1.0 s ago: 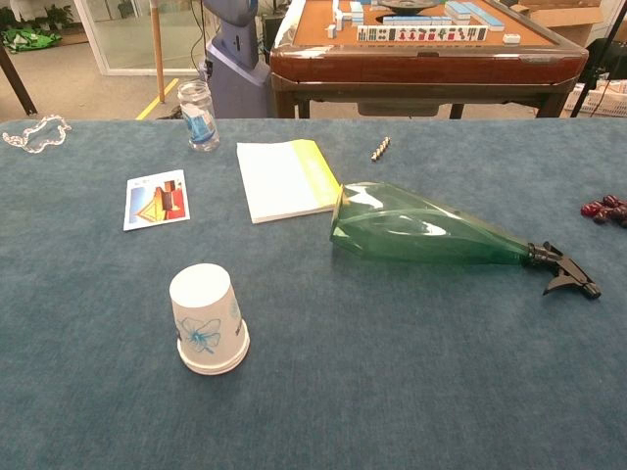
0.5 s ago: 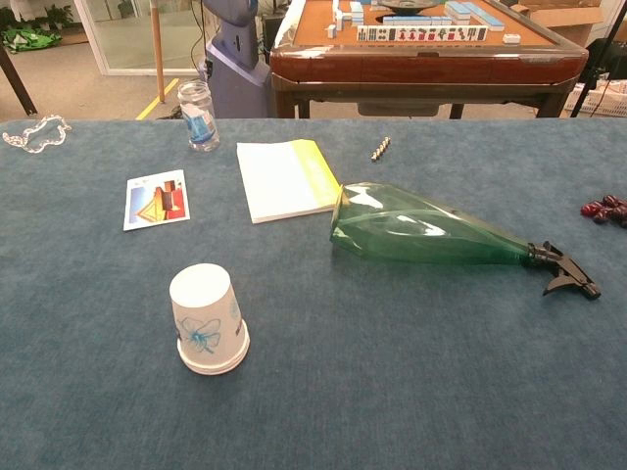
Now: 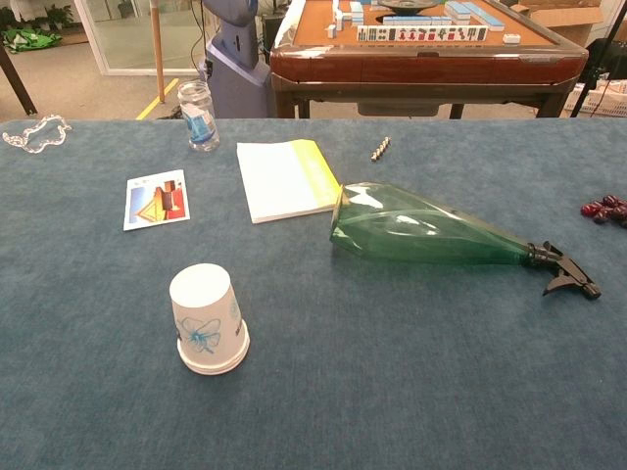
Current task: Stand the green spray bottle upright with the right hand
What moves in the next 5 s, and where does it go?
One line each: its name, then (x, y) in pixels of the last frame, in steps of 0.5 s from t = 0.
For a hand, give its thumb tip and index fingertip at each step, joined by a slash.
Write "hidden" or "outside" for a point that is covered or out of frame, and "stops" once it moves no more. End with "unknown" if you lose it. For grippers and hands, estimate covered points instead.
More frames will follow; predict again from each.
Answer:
green spray bottle: (443, 235) (443, 235) (443, 235) (452, 238) (474, 244) (486, 241) (492, 237) (492, 237) (491, 237) (487, 235) (492, 219)
right robot hand: outside (556, 212)/(494, 167) (428, 241)/(363, 221) (400, 244)/(345, 236) (411, 205)/(369, 196) (438, 177)/(404, 153) (511, 201)/(444, 151) (565, 245)/(473, 205) (554, 279)/(462, 252) (529, 286)/(466, 273) (505, 270)/(478, 260)

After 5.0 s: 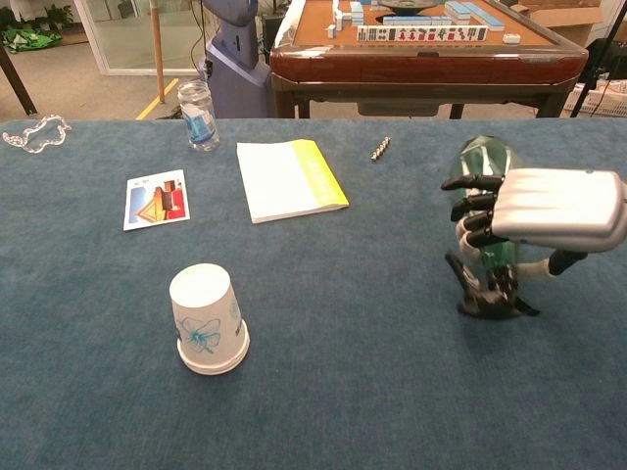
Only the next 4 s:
green spray bottle: (492, 219) (484, 150) (502, 140) (493, 142) (477, 142) stops
right robot hand: (505, 270)/(478, 260) (462, 187)/(450, 169) (468, 88)/(458, 88) (477, 97)/(463, 88) (477, 104)/(457, 72) (479, 119)/(465, 55) (499, 133)/(487, 44) (522, 135)/(511, 41) outside

